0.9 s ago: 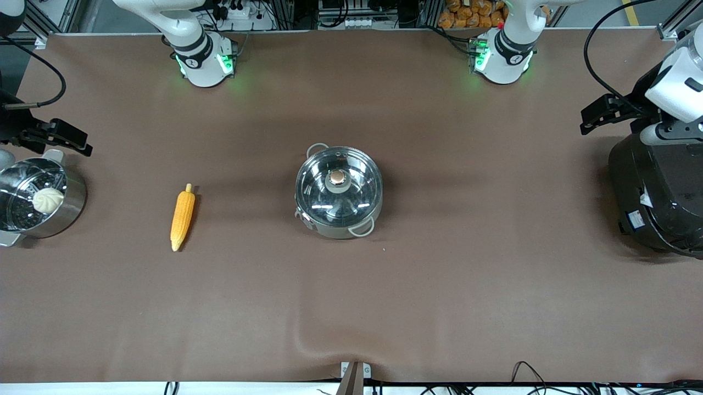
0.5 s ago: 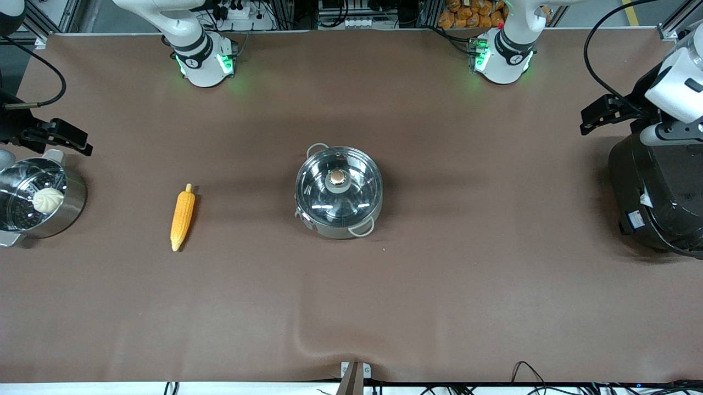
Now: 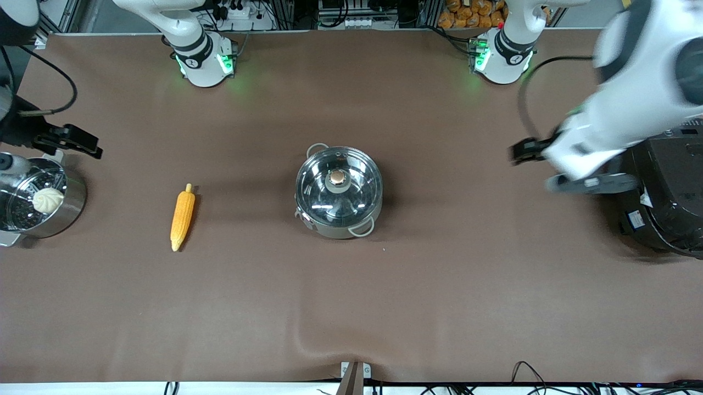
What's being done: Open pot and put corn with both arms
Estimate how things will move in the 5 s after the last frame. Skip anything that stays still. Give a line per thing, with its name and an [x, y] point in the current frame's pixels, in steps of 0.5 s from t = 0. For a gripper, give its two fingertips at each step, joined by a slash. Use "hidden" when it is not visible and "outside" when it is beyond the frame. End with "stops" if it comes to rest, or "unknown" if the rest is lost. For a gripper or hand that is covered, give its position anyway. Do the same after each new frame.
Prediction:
yellow corn cob: [182, 217] [182, 217] [182, 217] [182, 217] [182, 217] [183, 218] [184, 219] [183, 222] [187, 218] [222, 200] [289, 184]
glass pot lid with knob: [338, 184] [338, 184] [338, 184] [338, 184] [338, 184] [338, 184] [338, 184] [348, 180] [419, 180] [527, 197] [529, 209]
robot's left gripper: [515, 162]/[557, 162] [389, 189]/[425, 179] [338, 195]/[366, 181] [323, 194]/[347, 182] [323, 189]/[346, 178] [327, 188]/[348, 178] [331, 188]/[346, 180] [332, 181]/[347, 174] [403, 178]/[422, 171] [537, 200]/[557, 196] [523, 210]/[539, 207]
robot's right gripper: [58, 152]/[100, 155] [98, 177]/[135, 180] [142, 208]/[173, 210] [162, 215]/[190, 217] [166, 214]/[193, 215] [173, 214]/[195, 215] [179, 215]/[191, 216] [178, 222]/[188, 222] [176, 214]/[186, 215] [218, 194]/[230, 197] [289, 178]/[300, 181]

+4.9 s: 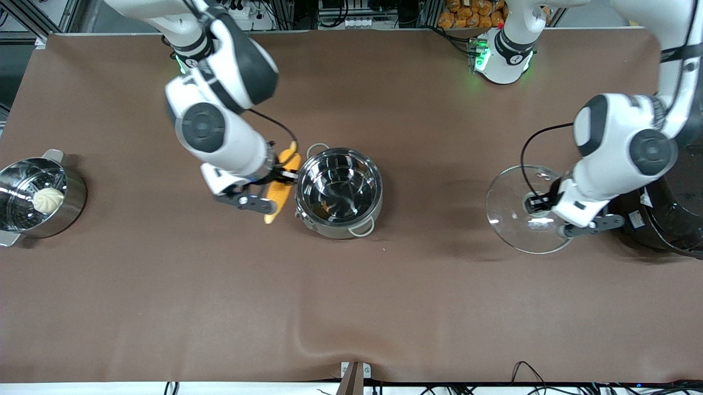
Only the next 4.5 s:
yellow corn cob: [281, 183] [314, 186] [333, 189] stops
glass pot lid with knob: [533, 208] [516, 210] [507, 211] stops
robot's left gripper: [531, 210]/[548, 207] [507, 209]/[522, 206] [505, 214]/[522, 211] [519, 219]/[550, 212] [561, 193]/[597, 185] [587, 158]/[629, 152] [600, 147]/[645, 141] stops
robot's right gripper: [277, 178]/[288, 181] [320, 180]/[331, 183] [327, 185]/[337, 189] [321, 183]/[348, 194] [291, 181]/[322, 197] [170, 147]/[211, 157] [44, 127]/[91, 134] [4, 121]/[51, 126] [11, 120]/[58, 125] [20, 118]/[66, 123]

